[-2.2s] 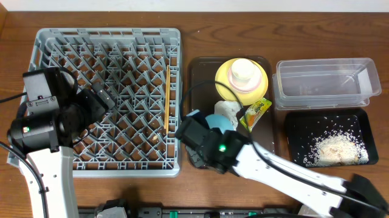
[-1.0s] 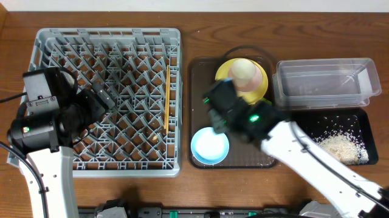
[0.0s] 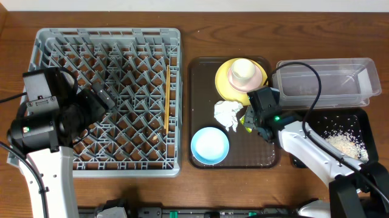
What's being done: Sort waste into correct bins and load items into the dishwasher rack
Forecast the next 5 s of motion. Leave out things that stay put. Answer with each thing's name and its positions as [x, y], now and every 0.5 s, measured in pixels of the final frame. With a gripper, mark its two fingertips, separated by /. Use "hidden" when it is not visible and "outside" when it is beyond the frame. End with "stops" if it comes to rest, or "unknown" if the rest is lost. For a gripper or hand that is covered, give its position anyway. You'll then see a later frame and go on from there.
yellow-green snack wrapper: [255, 114] [255, 114] [255, 113] [259, 106] [267, 95] [315, 84] [337, 78] [324, 80] [311, 88] stops
robot's right gripper: [251, 115]/[262, 118] [252, 121]/[262, 124] [253, 121]/[261, 124] [257, 121]/[259, 122] [264, 107]/[264, 107] [320, 95]/[320, 95] [334, 87]/[334, 87] [330, 82]/[333, 86] [309, 72]/[314, 77] [230, 93]/[240, 93] [215, 102]/[225, 100]

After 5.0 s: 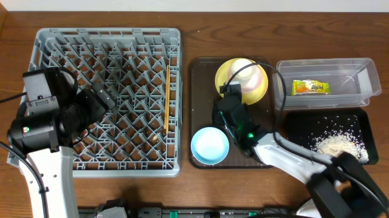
crumpled white napkin: hidden hidden hidden hidden hidden hidden [291, 77] [306, 78] [304, 85] stops
robot's right gripper: [215, 102]/[225, 100] [222, 118]/[232, 116] [241, 126]/[252, 125] [239, 115]/[258, 114] [236, 124]/[256, 123] [246, 120]/[246, 120] [305, 71]/[305, 71] [306, 69]/[319, 81] [303, 62]/[316, 71] [248, 73]/[262, 70] [224, 93]/[230, 91]

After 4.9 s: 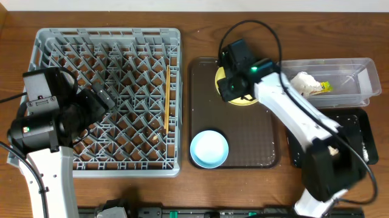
yellow plate: [241, 82] [239, 87] [233, 100] [231, 105] stops
robot's left gripper: [85, 117]/[111, 95] [85, 117]/[111, 95] [85, 117]/[111, 95] [85, 117]/[111, 95] [85, 117]/[111, 95] [85, 117]/[111, 95] [85, 117]/[111, 95] [84, 113]/[109, 91] [115, 121]/[122, 111] [156, 126]/[157, 125] [197, 126]/[198, 125]
robot's right gripper: [226, 91]/[231, 89] [221, 103]/[227, 101] [215, 119]/[222, 116] [208, 127]/[218, 124] [244, 81]/[265, 77] [341, 87]/[375, 102] [356, 91]/[388, 110] stops

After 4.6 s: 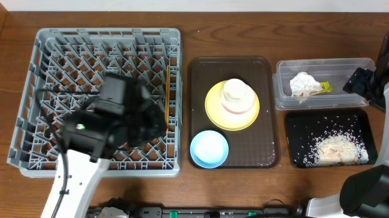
robot's left gripper: [165, 125]/[166, 125] [203, 124]/[204, 123] [230, 89]/[231, 89] [240, 86]/[249, 87] [241, 78]/[259, 79] [250, 80]/[258, 81] [247, 84]/[254, 85] [243, 88]/[249, 89] [241, 92]/[246, 93] [240, 94]/[244, 95] [237, 95]/[243, 96]

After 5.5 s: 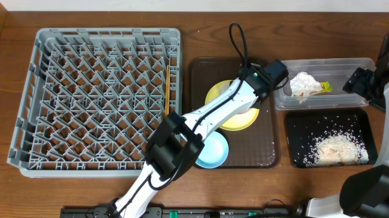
white cup: [233, 91] [233, 91] [232, 91] [230, 85] [218, 67] [186, 50] [183, 51] [180, 53] [173, 58] [168, 69] [168, 69]
robot's left gripper: [236, 95]/[242, 96] [235, 95]/[243, 97] [237, 95]/[240, 96] [239, 94]/[239, 94] [224, 60]/[225, 60] [188, 40]/[188, 40] [190, 46]/[190, 46] [178, 43]/[178, 43] [168, 47]/[170, 45] [158, 59]/[168, 50] [145, 48]/[159, 39]

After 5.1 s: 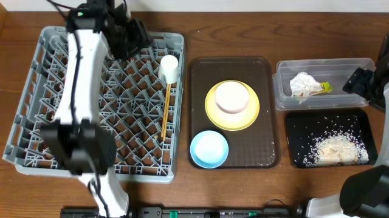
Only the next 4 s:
robot's left gripper: [139, 51]/[153, 42] [163, 94]/[176, 94] [172, 102]/[186, 103] [173, 102]/[187, 102] [175, 99]/[186, 99] [176, 99]/[182, 99] [177, 97]/[179, 97] stops

